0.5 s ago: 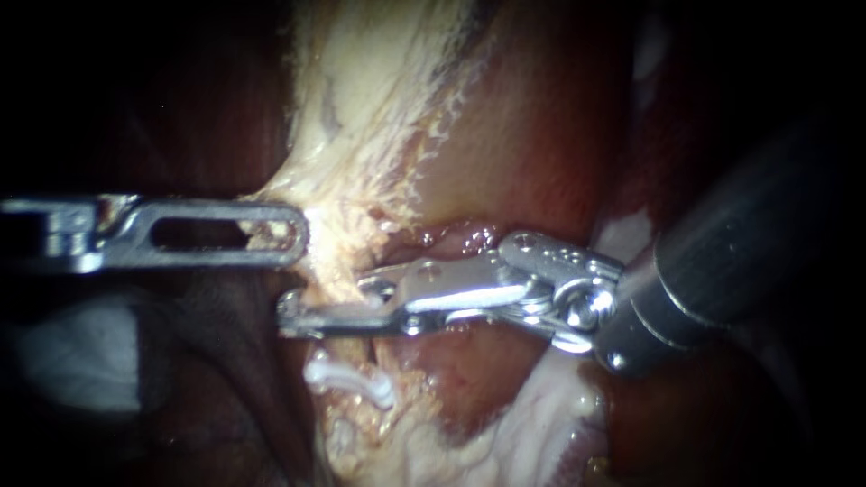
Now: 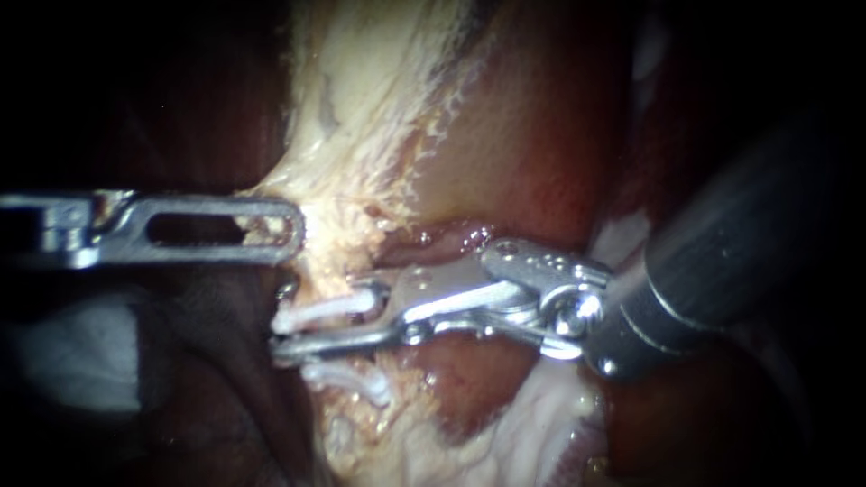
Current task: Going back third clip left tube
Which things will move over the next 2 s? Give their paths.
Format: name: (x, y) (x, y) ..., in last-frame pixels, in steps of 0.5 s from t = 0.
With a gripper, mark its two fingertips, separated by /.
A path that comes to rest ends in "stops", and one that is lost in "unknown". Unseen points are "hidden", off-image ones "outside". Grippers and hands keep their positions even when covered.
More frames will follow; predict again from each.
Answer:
right gripper: (283, 289)/(275, 353) (287, 279)/(275, 361) (391, 262)/(390, 354) (495, 244)/(506, 348) (558, 234)/(575, 344)

